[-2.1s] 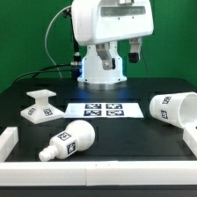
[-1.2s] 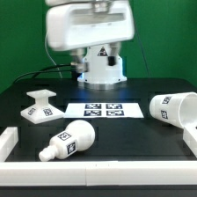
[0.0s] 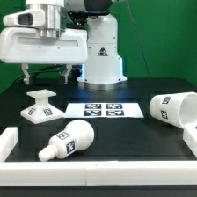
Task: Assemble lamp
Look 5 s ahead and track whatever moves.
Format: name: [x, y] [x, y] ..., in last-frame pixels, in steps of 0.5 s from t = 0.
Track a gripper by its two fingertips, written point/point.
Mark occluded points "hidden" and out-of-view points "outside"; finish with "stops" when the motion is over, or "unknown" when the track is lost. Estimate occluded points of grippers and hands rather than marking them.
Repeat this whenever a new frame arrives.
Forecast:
white lamp base: [42, 108] [42, 108] [42, 108] [43, 108] [48, 107] [53, 105] [62, 104] [79, 103] [96, 101] [116, 108] [136, 115]
gripper: [32, 83]/[60, 83] [33, 87]/[60, 84] [31, 91]/[58, 87] [27, 94]/[52, 90] [28, 100]/[53, 94] [31, 99]/[50, 95] [60, 91]/[81, 88] [84, 86]/[109, 85] [83, 87]/[108, 85] [122, 92]/[150, 91] [132, 99]/[161, 98]

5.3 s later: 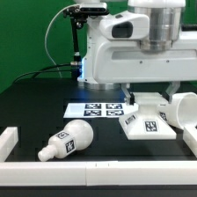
white lamp base: [148, 119] [155, 132] [163, 142] [171, 147] [177, 150] stops
gripper: [134, 103]/[162, 102] [146, 124]/[176, 122] [144, 124]/[174, 122] [155, 134]/[185, 132] [162, 136]/[192, 134] [163, 136]/[193, 135] [146, 122]/[186, 119] [136, 114]/[174, 109] [123, 112]/[156, 103] [108, 119]/[129, 107] [103, 120]/[107, 107]

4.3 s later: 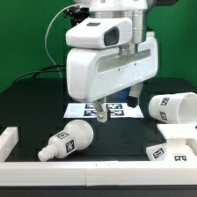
white lamp bulb: [68, 140] [68, 140] [68, 140] [68, 140] [68, 140] [68, 140] [51, 129] [50, 122] [55, 117] [63, 115] [66, 116]
gripper: [107, 119]/[130, 107] [109, 120]/[123, 107] [92, 120]/[85, 108] [86, 126]/[66, 114] [86, 139]/[66, 125] [85, 145]/[69, 132] [73, 138]/[60, 126] [57, 128]/[64, 114] [52, 125]/[71, 115] [53, 124]/[79, 118] [50, 123]/[76, 121]

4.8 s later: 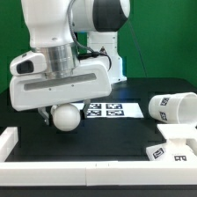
white lamp bulb: [65, 115] [67, 117] [68, 118] [69, 119] [74, 119] [76, 118] [74, 119] [74, 119] [91, 117] [103, 115] [113, 113]
gripper: [52, 123]/[79, 119] [53, 125]/[78, 124] [56, 125]/[81, 125] [54, 126]/[84, 124] [60, 124]/[92, 122] [61, 126]/[93, 122] [58, 123]/[91, 120] [58, 123]/[90, 121] [56, 115]/[90, 112] [58, 109]/[91, 106] [66, 110]/[101, 108]

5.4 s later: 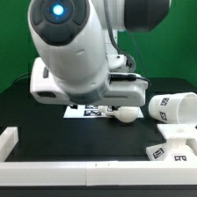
white lamp bulb: [121, 111] [121, 111] [120, 112] [119, 112] [121, 112] [119, 112] [119, 112] [120, 112] [122, 111] [125, 109] [124, 110]
white lamp shade: [175, 110] [175, 110] [175, 110] [175, 110] [175, 110] [175, 110] [175, 110] [175, 110] [179, 108] [181, 107] [181, 108]
gripper: [78, 107]/[112, 108] [81, 108]/[114, 108] [90, 106]/[122, 107] [91, 107]/[123, 108] [96, 107]/[127, 108] [103, 105]/[134, 106] [111, 104]/[141, 105] [110, 104]/[140, 105] [116, 107]/[145, 107] [115, 108]/[143, 108] [116, 108]/[145, 109]

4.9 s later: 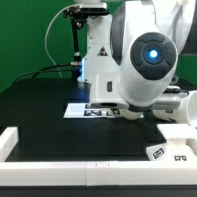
white lamp bulb: [124, 110] [123, 110] [121, 111] [114, 112] [111, 113] [106, 113] [102, 113] [103, 113] [107, 111] [118, 102] [129, 90]
gripper: [116, 108]/[145, 109] [114, 108]/[142, 108] [113, 108]/[142, 106] [106, 113]/[134, 109] [101, 115]/[129, 110] [92, 116]/[121, 111] [91, 119]/[120, 114] [90, 116]/[119, 115] [93, 116]/[116, 115] [112, 102]/[138, 100] [116, 92]/[144, 90]

